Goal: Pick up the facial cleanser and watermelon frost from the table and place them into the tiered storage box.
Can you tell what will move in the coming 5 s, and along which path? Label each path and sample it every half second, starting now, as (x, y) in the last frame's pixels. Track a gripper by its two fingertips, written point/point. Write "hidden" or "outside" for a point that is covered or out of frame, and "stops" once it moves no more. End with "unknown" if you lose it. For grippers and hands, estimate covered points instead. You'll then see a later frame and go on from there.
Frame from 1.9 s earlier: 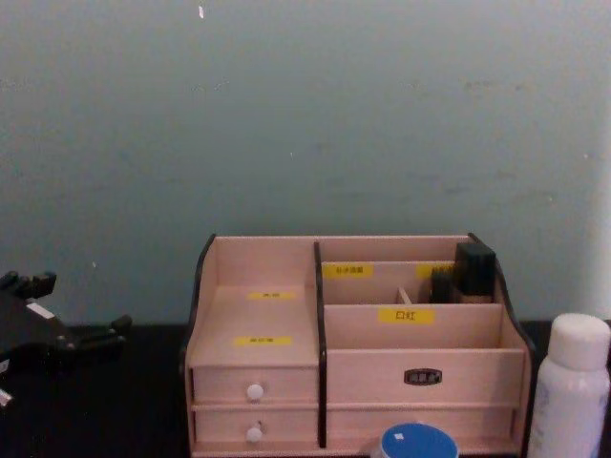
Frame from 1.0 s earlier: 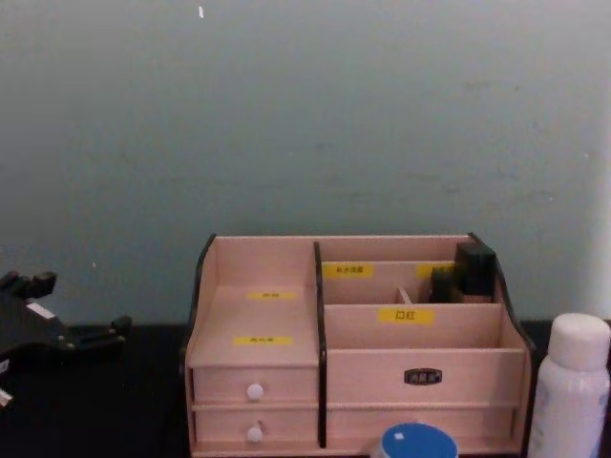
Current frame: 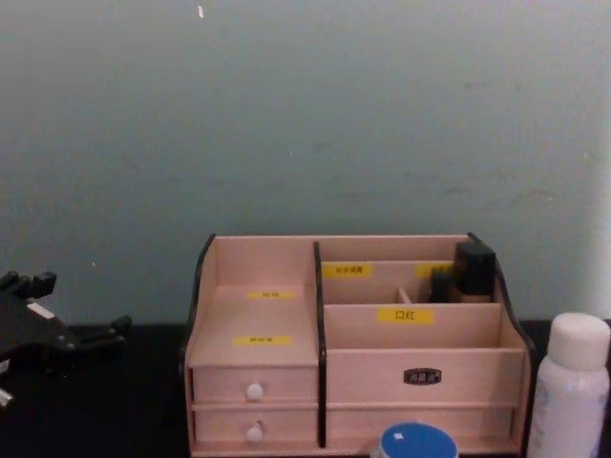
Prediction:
white spray bottle: (569, 393) (569, 393) (569, 393) (569, 393) (569, 393) (570, 393) (564, 376) (527, 304) (489, 231) (450, 177) (411, 194)
robot's right gripper: outside outside (570, 402)/outside (535, 398)/(594, 362) (531, 403)/(589, 368) (536, 398)/(582, 371) (543, 393)/(578, 373) (559, 295)/(592, 278) (491, 184)/(525, 170) (428, 155)/(463, 143) (388, 174)/(423, 165)

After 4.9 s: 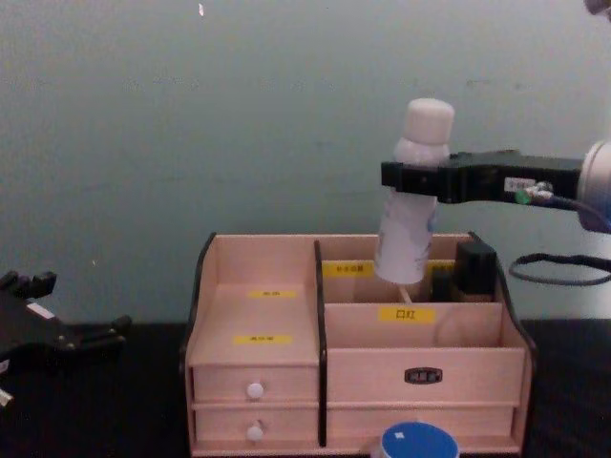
white spray bottle: (413, 191) (401, 207) (391, 215) (387, 216) (387, 230) (386, 251) (385, 264) (380, 274) (368, 275) stops
robot's right gripper: (392, 172)/(426, 162) (379, 188)/(412, 180) (369, 199)/(403, 190) (365, 194)/(398, 185) (365, 208)/(398, 199) (364, 233)/(397, 223) (364, 245)/(396, 235) (362, 247)/(401, 234) (355, 249)/(410, 232) (367, 223)/(422, 207) (408, 261)/(458, 234)

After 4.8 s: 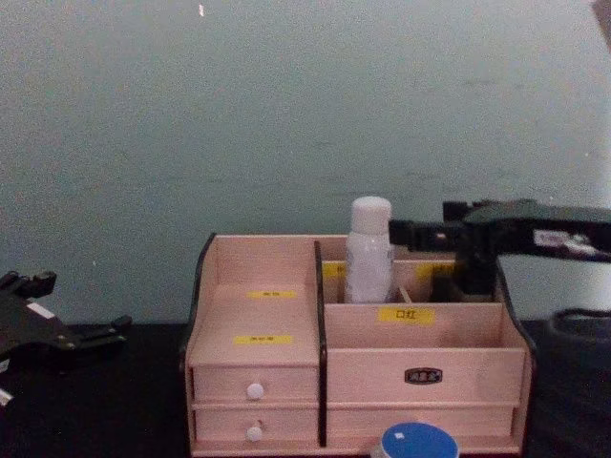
clear jar with blue lid: (416, 450) (416, 450) (416, 450) (416, 450) (416, 450) (416, 450) (416, 450) (416, 450) (416, 450) (415, 444) (402, 408)
robot's right gripper: (392, 226)/(446, 207) (426, 343)/(467, 300) (434, 437)/(469, 380) outside/(464, 415) outside/(453, 422) outside/(440, 414) outside/(435, 416) outside/(438, 421) outside/(432, 425) outside/(430, 426) (392, 414)/(420, 374)

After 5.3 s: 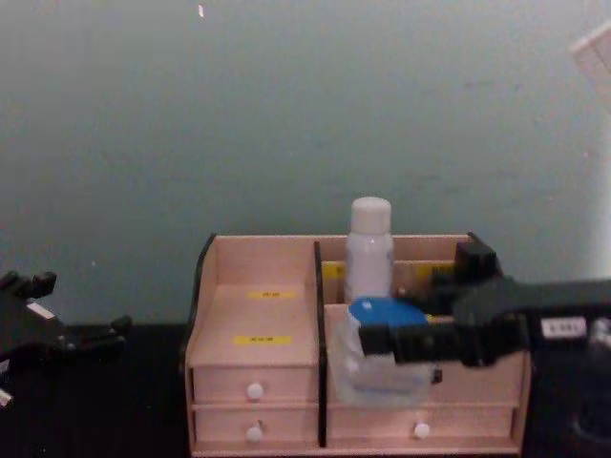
clear jar with blue lid: (384, 354) (342, 280) (295, 253) (278, 258) (272, 278) (271, 296) (273, 301) stops
robot's right gripper: (370, 343)/(400, 311) (323, 263)/(356, 240) (279, 236)/(314, 216) (261, 242)/(296, 224) (252, 258)/(287, 241) (255, 282)/(290, 264) (255, 284)/(290, 266) (249, 289)/(298, 263) (251, 255)/(300, 233) (283, 141)/(334, 129) (405, 102)/(461, 95)

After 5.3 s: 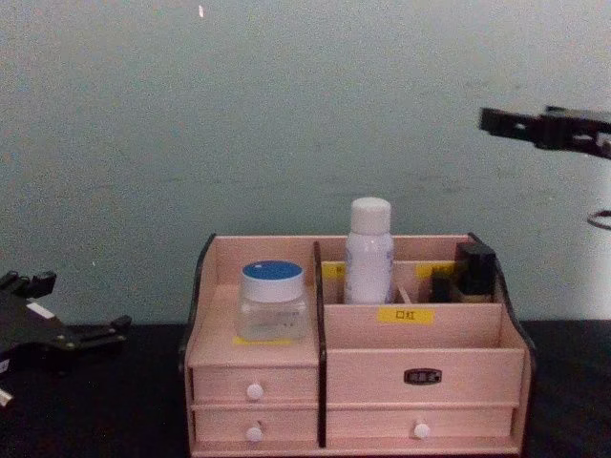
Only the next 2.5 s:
robot's right gripper: (489, 120)/(551, 115) (550, 214)/outside (538, 289)/(609, 284) (526, 298)/(595, 291) stops

